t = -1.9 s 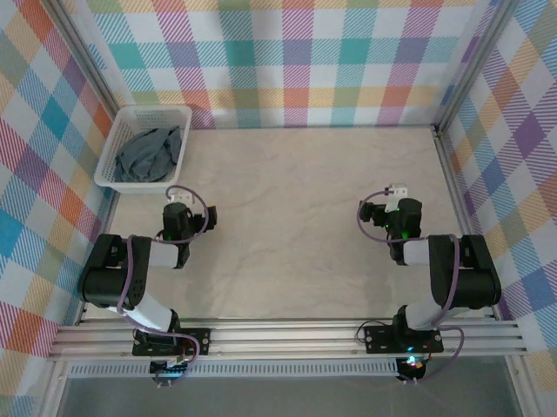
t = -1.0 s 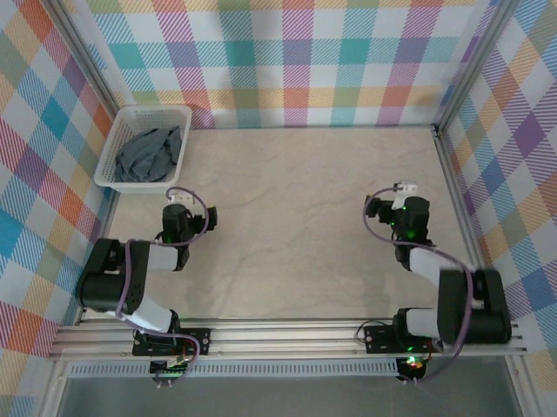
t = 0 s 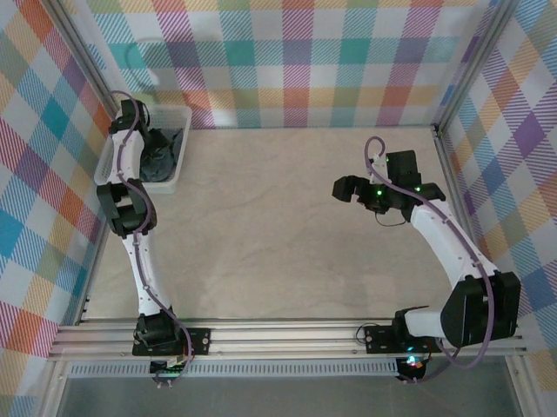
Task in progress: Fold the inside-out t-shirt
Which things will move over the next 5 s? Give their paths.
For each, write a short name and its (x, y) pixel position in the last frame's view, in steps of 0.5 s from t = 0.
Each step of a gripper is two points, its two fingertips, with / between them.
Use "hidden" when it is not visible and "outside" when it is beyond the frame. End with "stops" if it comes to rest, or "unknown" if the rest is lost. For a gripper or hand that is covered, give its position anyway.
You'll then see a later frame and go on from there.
grey-blue t-shirt: (151, 155) (164, 108) (249, 195) (283, 230) (283, 230) (288, 232) (293, 234) (298, 236) (301, 234) (305, 232) (309, 230)
robot's left gripper: (151, 155)/(163, 145) (167, 69)/(168, 69) (209, 132)/(225, 122) (231, 212)/(251, 207) (242, 212)/(243, 212) (163, 127)/(163, 127) (166, 127)/(166, 127) (293, 168)/(306, 171) (210, 214)/(231, 207) (222, 250)/(243, 238) (232, 243)/(247, 233)
robot's right gripper: (334, 191)/(358, 200) (338, 181)/(362, 191) (344, 178)/(368, 190) (311, 218)/(335, 224) (326, 221)/(326, 221) (406, 164)/(407, 165) (425, 162)/(425, 162) (354, 206)/(374, 213) (279, 195)/(300, 186) (295, 184)/(295, 184) (295, 185)/(295, 185)

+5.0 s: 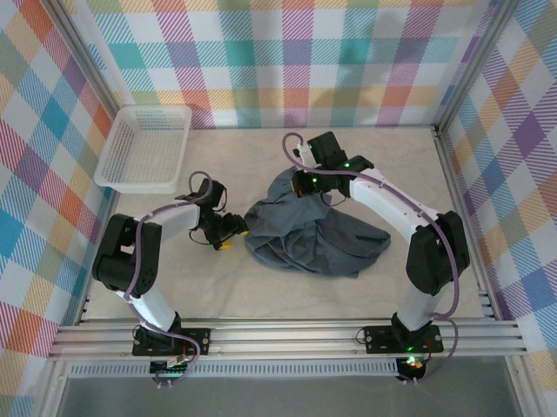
grey-blue t-shirt: (309, 230) (309, 230) (309, 230) (307, 231) (302, 237) (298, 243) (296, 245) (309, 210) (323, 171) (304, 179) (289, 233)
robot's left gripper: (232, 243)/(246, 233) (244, 195)/(260, 189) (251, 215)/(253, 214) (223, 140)/(223, 140) (239, 111)/(239, 111) (261, 195)/(274, 196) (221, 271)/(239, 265) (237, 269)/(238, 269) (154, 137)/(155, 136) (135, 102)/(136, 102) (216, 189)/(216, 189)
robot's right gripper: (295, 185)/(295, 185) (294, 187)/(294, 187) (294, 187)/(295, 187) (315, 172)/(315, 172) (348, 149)/(348, 149) (365, 216)/(366, 216) (361, 212)/(361, 212) (362, 208)/(362, 208) (452, 133)/(452, 134) (460, 111)/(460, 111) (358, 235)/(365, 238)

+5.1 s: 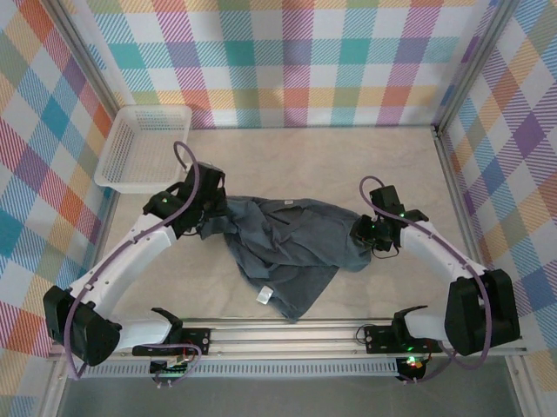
grey-blue t-shirt: (290, 246) (289, 245) (289, 245) (285, 201) (288, 180) (294, 175) (311, 192) (315, 196) stops
robot's left gripper: (213, 200)/(213, 200) (215, 193)/(216, 193) (216, 193)/(216, 193) (198, 154)/(199, 154) (71, 105)/(71, 105) (151, 46)/(152, 46) (203, 113)/(218, 105) (273, 210)/(293, 217) (277, 230)/(298, 239) (294, 237)/(314, 249) (287, 209)/(290, 210)
robot's right gripper: (356, 234)/(367, 239) (357, 233)/(369, 239) (360, 232)/(367, 236) (380, 184)/(380, 184) (476, 112)/(477, 112) (449, 55)/(449, 55) (394, 95)/(415, 103) (362, 231)/(376, 245) (353, 245)/(357, 248) (354, 217)/(354, 217) (365, 203)/(365, 203)

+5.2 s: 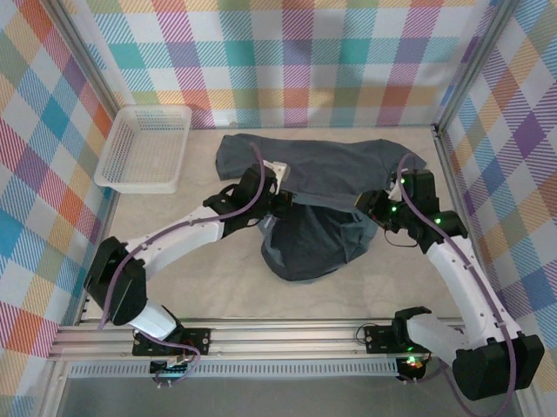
grey-blue t-shirt: (319, 195) (321, 192) (324, 188) (323, 178) (321, 180) (318, 181) (307, 184) (298, 185) (294, 188) (302, 192) (303, 198)
robot's left gripper: (289, 197)/(289, 197) (290, 194)/(291, 194) (294, 179)/(295, 179) (295, 149)/(295, 149) (312, 128)/(312, 128) (336, 130)/(336, 130) (317, 134)/(317, 135) (225, 118)/(226, 118) (229, 218)/(237, 213) (263, 169)/(287, 178) (278, 159)/(279, 159)
robot's right gripper: (358, 203)/(367, 209) (297, 228)/(297, 228) (308, 182)/(309, 182) (300, 186)/(300, 186) (302, 190)/(302, 190) (299, 166)/(299, 166) (285, 186)/(310, 186) (296, 212)/(296, 212) (295, 157)/(296, 157) (292, 175)/(293, 175) (294, 187)/(294, 187)

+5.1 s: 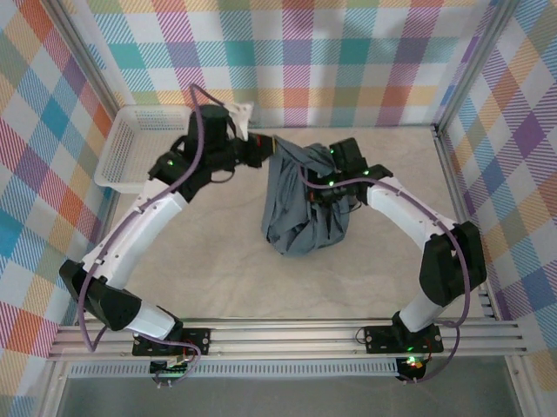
grey-blue t-shirt: (304, 199) (297, 215) (305, 220) (312, 227) (317, 232) (319, 231) (314, 229) (302, 232) (293, 231) (289, 232) (286, 226)
robot's left gripper: (272, 141)/(272, 141) (234, 184)/(234, 184) (238, 160)/(259, 152) (277, 215)/(284, 212) (281, 193)/(294, 195) (290, 200)/(308, 209) (296, 179)/(296, 179) (290, 184)/(291, 184) (248, 168)/(249, 167) (264, 186)/(265, 185) (240, 172)/(240, 172)
robot's right gripper: (293, 197)/(293, 197) (313, 174)/(313, 174) (311, 171)/(312, 171) (316, 167)/(316, 167) (329, 188)/(329, 188) (322, 184)/(322, 184) (340, 196)/(344, 199) (319, 202)/(337, 207) (362, 230)/(365, 232) (296, 207)/(318, 198) (290, 199)/(290, 199)

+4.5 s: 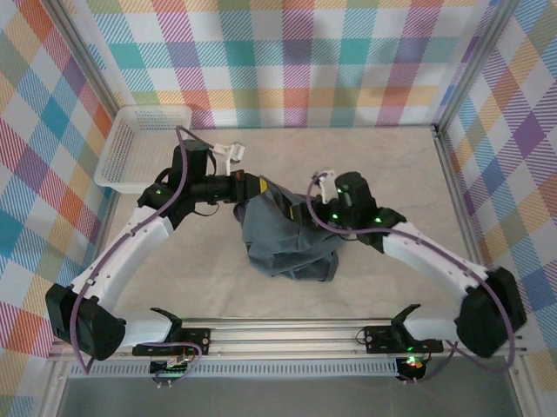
robot's left gripper: (264, 186)/(265, 186) (239, 172)/(240, 172) (234, 186)/(249, 186) (285, 209)/(295, 213) (279, 184)/(279, 185) (282, 198)/(286, 198) (293, 219)/(299, 221) (293, 213)/(293, 213) (288, 200)/(289, 200) (251, 191)/(259, 187) (269, 193)/(283, 203)
robot's right gripper: (295, 207)/(317, 198) (290, 198)/(290, 198) (302, 181)/(303, 181) (301, 183)/(301, 183) (318, 196)/(321, 196) (311, 197)/(323, 196) (321, 215)/(336, 218) (302, 215)/(318, 208) (297, 221)/(301, 218) (299, 198)/(299, 198) (298, 197)/(298, 197)

